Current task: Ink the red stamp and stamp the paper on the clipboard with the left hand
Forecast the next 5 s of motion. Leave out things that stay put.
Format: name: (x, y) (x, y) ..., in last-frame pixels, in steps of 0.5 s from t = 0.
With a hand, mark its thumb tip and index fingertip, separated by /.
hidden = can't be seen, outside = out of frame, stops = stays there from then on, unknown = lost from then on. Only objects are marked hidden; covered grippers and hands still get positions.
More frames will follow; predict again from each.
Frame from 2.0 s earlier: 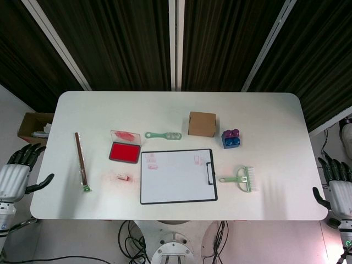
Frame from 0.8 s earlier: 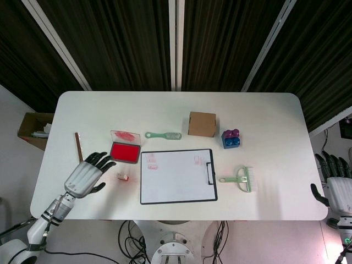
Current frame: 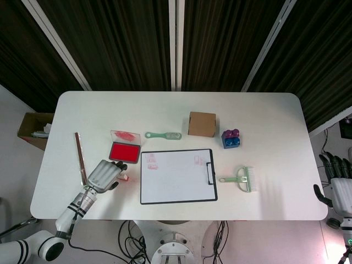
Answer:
red and white stamp: (123, 177) (123, 177) (123, 177) (122, 176) (124, 168) (120, 152) (122, 150) stops
left hand: (118, 183)/(126, 167) (121, 180)/(128, 168) (122, 179)/(127, 171) (122, 178)/(126, 171) (124, 171)/(127, 164) (121, 155)/(123, 148) (123, 153)/(124, 146) stops

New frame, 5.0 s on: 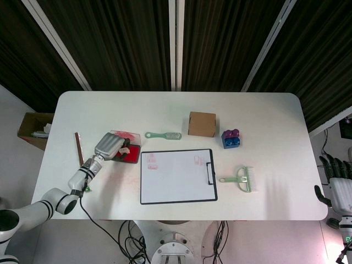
red and white stamp: (124, 151) (126, 152) (136, 157) (150, 170) (152, 167) (151, 165) (151, 165) (151, 165) (151, 165) (151, 165) (141, 161)
left hand: (125, 154)/(127, 147) (128, 154)/(129, 147) (137, 160)/(139, 153) (151, 173)/(154, 166) (153, 169)/(156, 163) (152, 168)/(155, 161) (152, 168)/(155, 161) (153, 168)/(155, 161) (153, 168)/(156, 161) (152, 168)/(155, 161) (142, 164)/(144, 157)
right hand: (316, 186)/(320, 157) (317, 186)/(321, 157) (318, 187)/(323, 158) (321, 189)/(326, 159) stops

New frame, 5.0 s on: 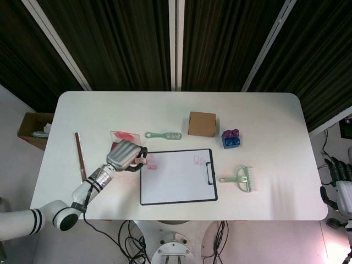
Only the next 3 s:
red and white stamp: (141, 161) (116, 168) (112, 176) (113, 178) stops
left hand: (142, 164)/(144, 157) (117, 171)/(118, 164) (113, 180)/(114, 172) (114, 181)/(115, 174) (114, 182)/(115, 174) (112, 183)/(115, 174) (108, 183)/(113, 169)
right hand: (322, 188)/(325, 160) (317, 186)/(319, 159) (315, 186)/(316, 158) (317, 186)/(319, 158) stops

